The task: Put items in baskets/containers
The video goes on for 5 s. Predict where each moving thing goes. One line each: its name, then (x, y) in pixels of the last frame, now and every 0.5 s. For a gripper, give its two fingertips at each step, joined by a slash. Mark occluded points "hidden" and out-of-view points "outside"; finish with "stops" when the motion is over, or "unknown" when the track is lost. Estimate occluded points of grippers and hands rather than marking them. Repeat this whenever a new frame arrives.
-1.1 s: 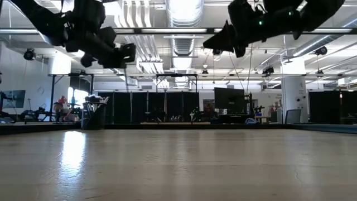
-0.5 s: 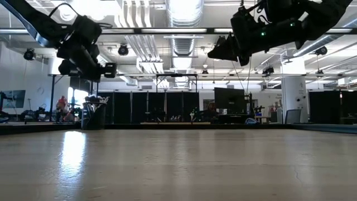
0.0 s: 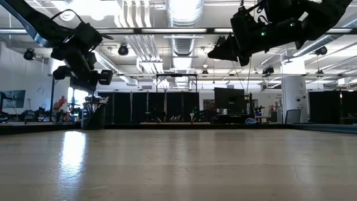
thin dark pen: (91, 101) (91, 112) stops
robot's left gripper: (91, 88)/(94, 88) (94, 79)/(98, 79) (113, 57)/(113, 57) (105, 50)/(105, 50) (96, 56)/(96, 56) (95, 72)/(95, 72) (96, 75)/(96, 75) stops
robot's right gripper: (208, 56)/(208, 56) (209, 58)/(209, 58) (239, 52)/(239, 52) (271, 47)/(271, 47) (275, 57)/(275, 57) (274, 55)/(274, 55) (272, 63)/(272, 63) stops

